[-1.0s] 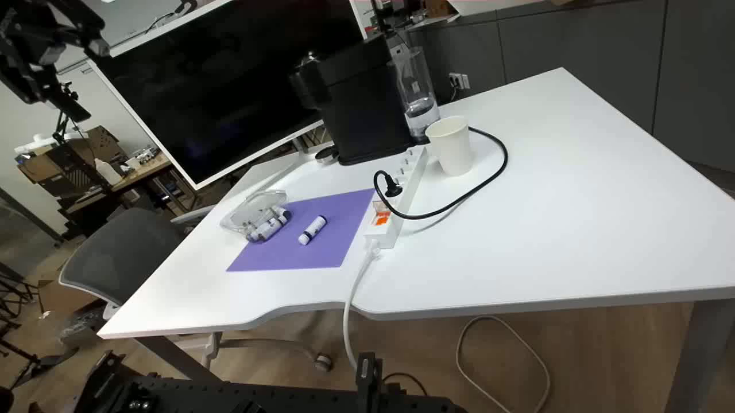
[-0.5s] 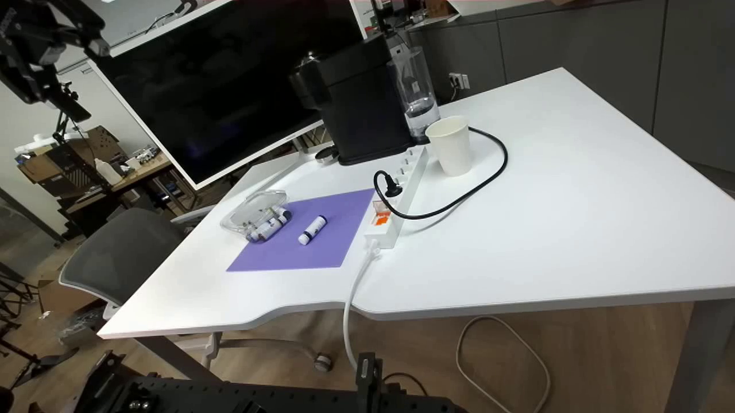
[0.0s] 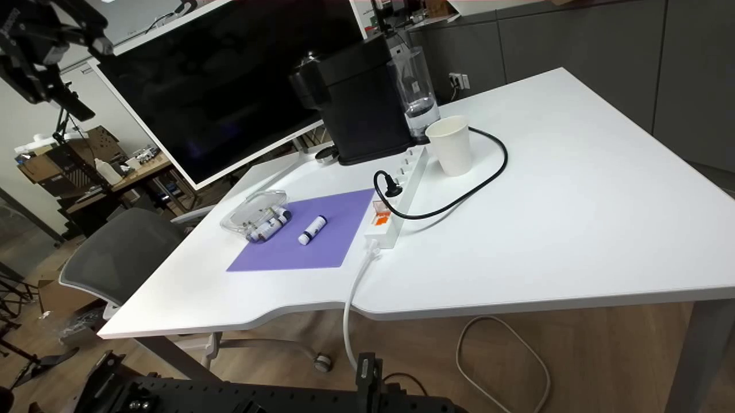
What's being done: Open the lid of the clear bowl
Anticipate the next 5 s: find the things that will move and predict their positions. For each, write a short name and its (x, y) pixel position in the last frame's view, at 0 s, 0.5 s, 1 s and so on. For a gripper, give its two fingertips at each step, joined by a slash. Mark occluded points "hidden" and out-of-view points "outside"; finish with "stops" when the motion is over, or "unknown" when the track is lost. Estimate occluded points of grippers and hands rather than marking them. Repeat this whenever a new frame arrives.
gripper: (123, 76)/(90, 117) (184, 95)/(158, 137) (222, 141)/(199, 180) (244, 174)/(222, 210) (244, 169)/(225, 208) (243, 178)/(232, 218) (250, 199)/(238, 236) (256, 200)/(245, 234) (260, 202)/(250, 234) (260, 200)/(250, 232) (259, 190)/(251, 222)

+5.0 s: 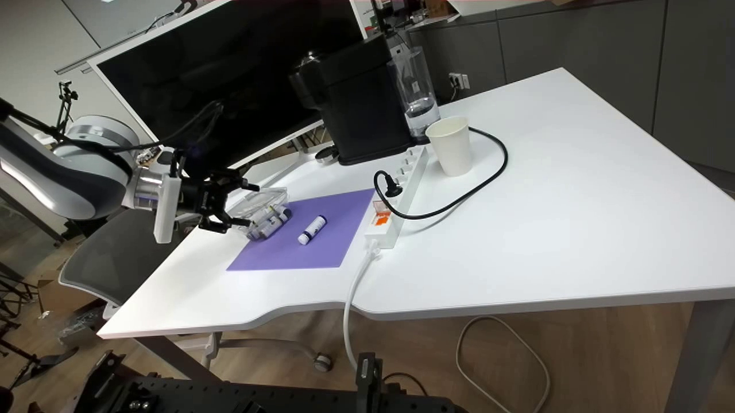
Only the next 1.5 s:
clear plastic bowl lid: (256, 202) (256, 194) (265, 177) (296, 171)
gripper: (259, 190)/(251, 222) (257, 177)/(250, 208) (250, 140)/(245, 170) (242, 100)/(239, 131)

